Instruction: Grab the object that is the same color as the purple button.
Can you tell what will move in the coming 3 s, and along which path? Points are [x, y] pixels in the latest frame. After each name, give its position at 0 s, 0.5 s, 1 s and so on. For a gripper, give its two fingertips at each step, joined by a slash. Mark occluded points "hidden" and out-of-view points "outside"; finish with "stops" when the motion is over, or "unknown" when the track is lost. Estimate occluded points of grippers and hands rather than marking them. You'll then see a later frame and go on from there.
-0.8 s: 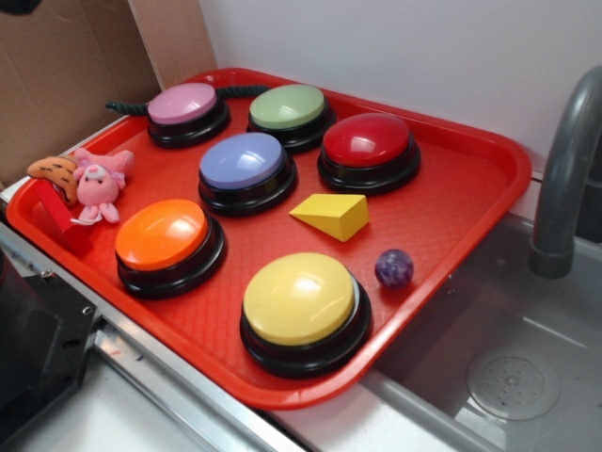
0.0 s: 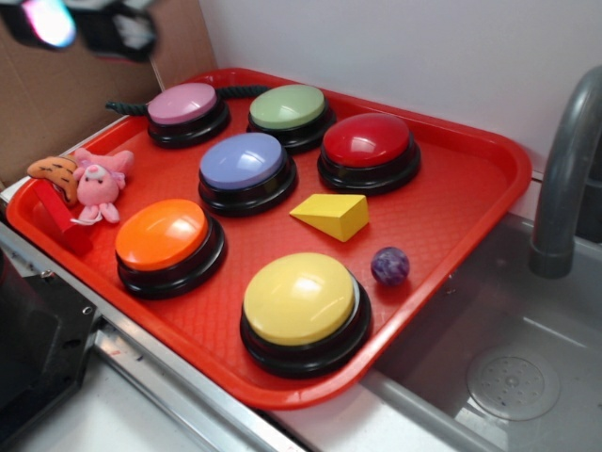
purple marble ball: [389, 266] [392, 268] [395, 269] [401, 269] [395, 265] [373, 244] [273, 144]
robot's right gripper: [81, 55]/[147, 61] [246, 170]/[325, 178] [312, 232]/[390, 240] [360, 267]/[434, 274] [374, 265]/[426, 269] [376, 260]/[415, 264] [272, 150]/[309, 161]

